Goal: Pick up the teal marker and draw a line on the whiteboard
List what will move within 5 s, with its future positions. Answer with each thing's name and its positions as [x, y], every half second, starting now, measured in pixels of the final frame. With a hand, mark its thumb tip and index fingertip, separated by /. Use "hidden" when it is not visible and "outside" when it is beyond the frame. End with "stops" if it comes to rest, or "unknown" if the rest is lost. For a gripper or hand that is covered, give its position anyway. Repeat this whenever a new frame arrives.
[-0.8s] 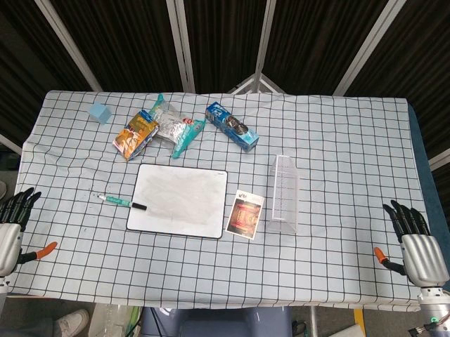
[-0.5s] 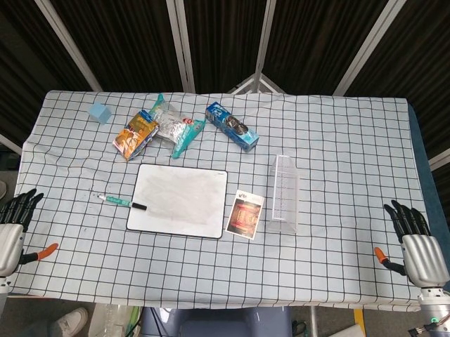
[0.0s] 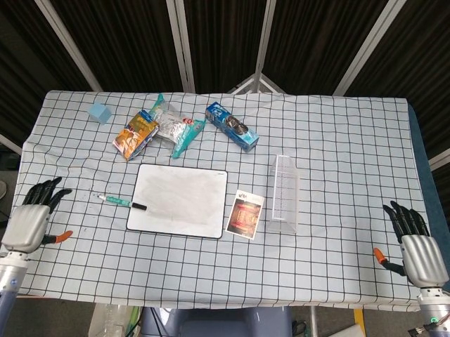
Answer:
teal marker: [122, 202] [122, 202] [122, 202] [123, 202] [124, 201] [143, 182] [166, 174] [182, 178] [188, 182] [193, 185] [195, 192]
left robot hand: [72, 232]/[72, 190] [99, 218]/[99, 193] [120, 209]/[122, 196] [129, 207]/[130, 199] [131, 206]/[131, 200] [149, 185]/[148, 178] [171, 176]/[169, 168] [185, 180]/[184, 173] [192, 183]/[191, 177] [196, 187]/[195, 180] [198, 193]/[197, 187]

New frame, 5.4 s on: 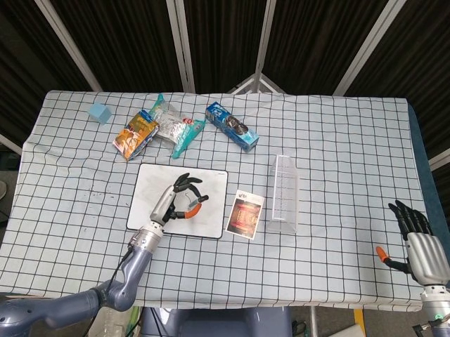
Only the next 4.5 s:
teal marker: [198, 202] [194, 196] [192, 187] [194, 187] [188, 187] [168, 175] [152, 167] [140, 180] [129, 199] [132, 201]
left robot hand: [200, 204]/[200, 197] [197, 197]/[196, 191] [195, 188]/[194, 182] [198, 189]/[197, 182] [193, 188]/[192, 181] [172, 177]/[170, 170] [157, 169]/[155, 163] [146, 183]/[145, 177] [133, 205]/[134, 190] [125, 214]/[129, 171]

